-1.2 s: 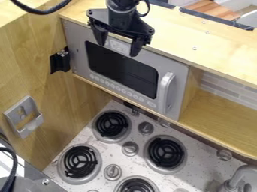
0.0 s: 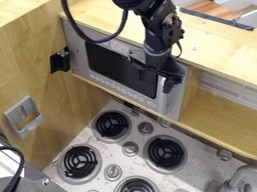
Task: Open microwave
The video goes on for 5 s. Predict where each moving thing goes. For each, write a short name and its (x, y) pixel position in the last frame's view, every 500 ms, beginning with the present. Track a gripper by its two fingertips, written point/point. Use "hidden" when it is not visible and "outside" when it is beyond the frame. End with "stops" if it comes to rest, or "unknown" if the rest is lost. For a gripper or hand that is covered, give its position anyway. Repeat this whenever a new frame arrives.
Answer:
gray microwave door: (124, 71) (124, 71) (124, 71) (124, 71) (120, 76) (114, 82) (111, 84) stops
black robot gripper: (137, 82)/(166, 93) (149, 84)/(175, 96) (153, 85)/(179, 98) (156, 88)/(170, 94) (145, 99)/(157, 104) (127, 109)/(143, 115) (114, 110)/(138, 120) (110, 94)/(141, 107) (120, 80)/(153, 93) (148, 75)/(179, 90) (146, 84)/(175, 97)

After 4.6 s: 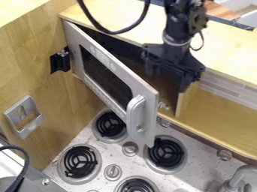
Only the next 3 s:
gray microwave door: (112, 84) (107, 86) (89, 94) (70, 102) (61, 105) (57, 106) (61, 105)
black robot gripper: (149, 75)/(181, 92) (140, 87)/(169, 98) (108, 99)/(140, 107) (77, 111)/(110, 115) (61, 112)/(94, 116) (54, 111)/(87, 114) (61, 108)/(94, 110)

